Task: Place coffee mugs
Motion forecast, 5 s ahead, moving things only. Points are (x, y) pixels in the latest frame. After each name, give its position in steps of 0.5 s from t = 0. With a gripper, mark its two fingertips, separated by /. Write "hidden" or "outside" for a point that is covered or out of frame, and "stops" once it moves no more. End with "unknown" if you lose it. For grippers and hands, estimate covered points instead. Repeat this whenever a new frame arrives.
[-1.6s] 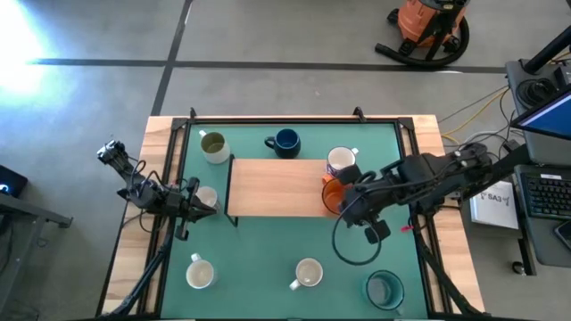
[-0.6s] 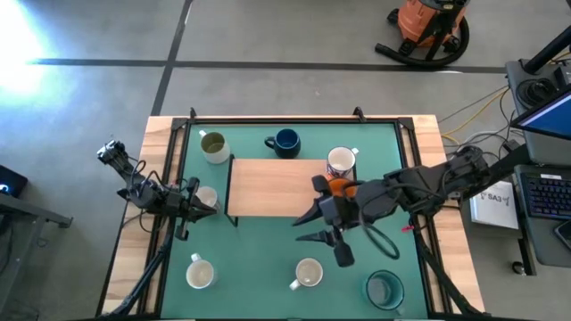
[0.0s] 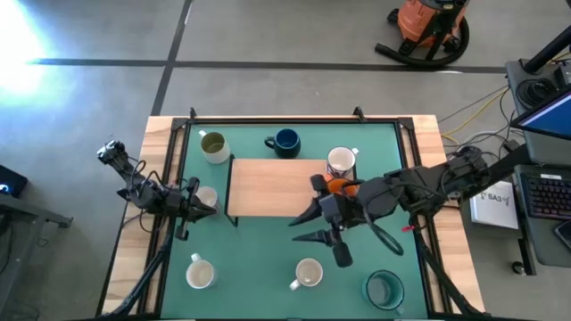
light blue mug with teal interior: (384, 290) (384, 290) (384, 290) (384, 290) (384, 290) (384, 290) (383, 289) (383, 285) (384, 270) (383, 240) (383, 220)
robot's right gripper: (292, 238)/(289, 227) (319, 234)/(321, 226) (367, 263)/(373, 257) (380, 280)/(385, 273) (386, 274)/(388, 266) (387, 275)/(388, 267) (388, 274)/(389, 266) (384, 273)/(384, 272) (388, 257)/(388, 257) (389, 228)/(389, 228) (392, 211)/(392, 211)

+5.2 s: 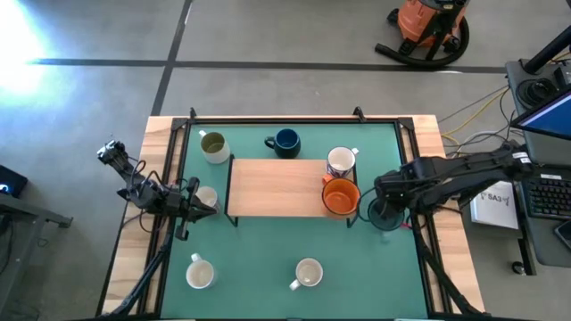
light blue mug with teal interior: (385, 215) (382, 207) (377, 190) (372, 172) (368, 152) (356, 140) (344, 136) (334, 142) (327, 146) stops
robot's right gripper: (395, 209)/(395, 209) (393, 205)/(393, 205) (391, 192)/(391, 192) (383, 172)/(383, 172) (377, 152)/(377, 152) (364, 138)/(364, 138) (350, 128)/(350, 128) (335, 135)/(335, 135) (327, 135)/(328, 131) (332, 137)/(335, 134) (334, 140)/(334, 140)

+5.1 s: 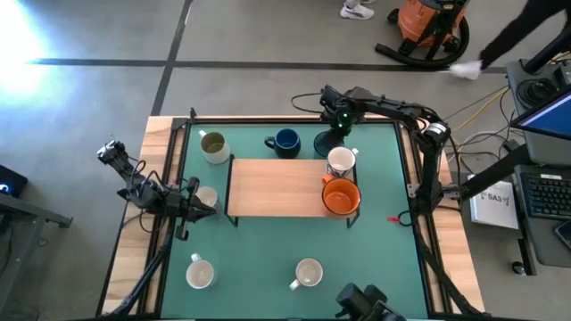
light blue mug with teal interior: (327, 146) (324, 139) (320, 117) (313, 130) (305, 148) (302, 156) (300, 164) (297, 171) (292, 170) stops
robot's right gripper: (334, 140)/(334, 140) (325, 127)/(325, 127) (320, 104)/(321, 104) (307, 114)/(307, 114) (296, 134)/(296, 134) (294, 143)/(293, 142) (292, 153)/(291, 152) (288, 157)/(287, 156) (285, 157)/(284, 155) (285, 159)/(283, 157) (281, 161)/(277, 155)

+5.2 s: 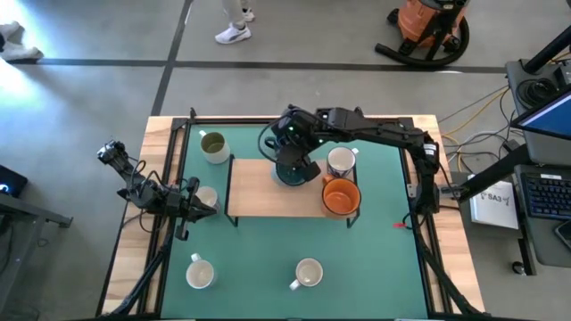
light blue mug with teal interior: (289, 170) (285, 169) (278, 165) (279, 165) (280, 165) (284, 165) (293, 165) (302, 166) (305, 165) stops
robot's right gripper: (282, 165)/(277, 158) (276, 164)/(271, 156) (275, 162)/(270, 153) (283, 180)/(281, 171) (284, 180)/(282, 172) (286, 177)/(286, 177) (299, 178)/(299, 176) (309, 177)/(309, 176) (315, 178)/(314, 176) (313, 174)/(312, 172) (307, 184)/(307, 182)

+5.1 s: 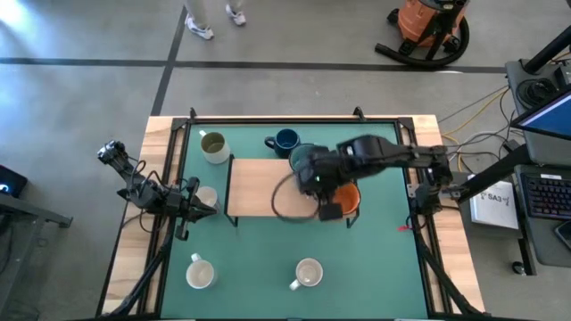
cream mug: (309, 272) (309, 272) (309, 272) (309, 272) (309, 272) hidden hidden hidden (310, 249) (309, 237) (307, 223)
robot's right gripper: (308, 192)/(307, 190) (328, 242)/(328, 238) (363, 273)/(363, 263) (325, 270)/(325, 262) (308, 281)/(308, 274) (308, 292)/(308, 284) (310, 284)/(310, 283) (318, 272)/(318, 272) (319, 262)/(319, 262) (313, 233)/(313, 233) (307, 214)/(307, 214)

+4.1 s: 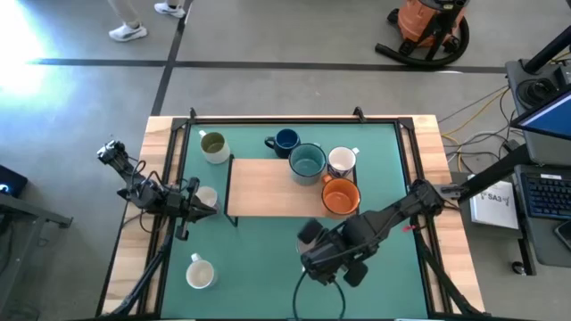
cream mug: (310, 249) (308, 235) (306, 220) (304, 206) (305, 200) (305, 197) stops
robot's right gripper: (322, 257)/(322, 257) (311, 227)/(311, 227) (308, 213)/(308, 213) (314, 213)/(314, 213) (317, 208)/(315, 207) (316, 207)/(315, 206) (317, 208)/(314, 205) (318, 213)/(314, 206) (309, 215)/(308, 208) (308, 210)/(308, 207) (315, 208)/(314, 206)

